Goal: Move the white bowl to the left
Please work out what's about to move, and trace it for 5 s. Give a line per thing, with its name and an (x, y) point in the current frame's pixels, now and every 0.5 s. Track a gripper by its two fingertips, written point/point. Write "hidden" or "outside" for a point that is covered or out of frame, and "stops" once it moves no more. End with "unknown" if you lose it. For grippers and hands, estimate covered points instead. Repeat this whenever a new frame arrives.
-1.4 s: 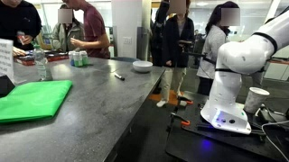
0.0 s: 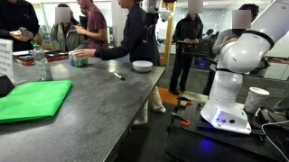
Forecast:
white bowl: (143, 67) (143, 67) (143, 67) (143, 67) (143, 67) (143, 67) (143, 67) (143, 67) (143, 66) (136, 66) (126, 65)
gripper: (149, 42)/(145, 46) (149, 55)/(144, 60) (149, 61)/(144, 65) (145, 64)/(141, 69) (144, 64)/(140, 69) (144, 64)/(140, 69) (144, 64)/(139, 69) (139, 67)/(137, 70) (138, 68)/(137, 69) (133, 69)/(133, 69) (127, 67)/(126, 68)

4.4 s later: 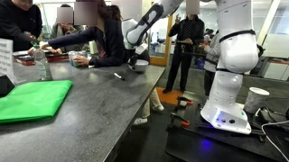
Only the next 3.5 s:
white bowl: (138, 66) (128, 65) (119, 66) (111, 73) (105, 79) stops
gripper: (134, 69)/(134, 69) (128, 67)/(128, 68) (119, 72)/(119, 73) (114, 82)/(114, 83) (109, 84)/(110, 86) (106, 80)/(111, 86) (110, 72)/(116, 80) (113, 58)/(116, 64)

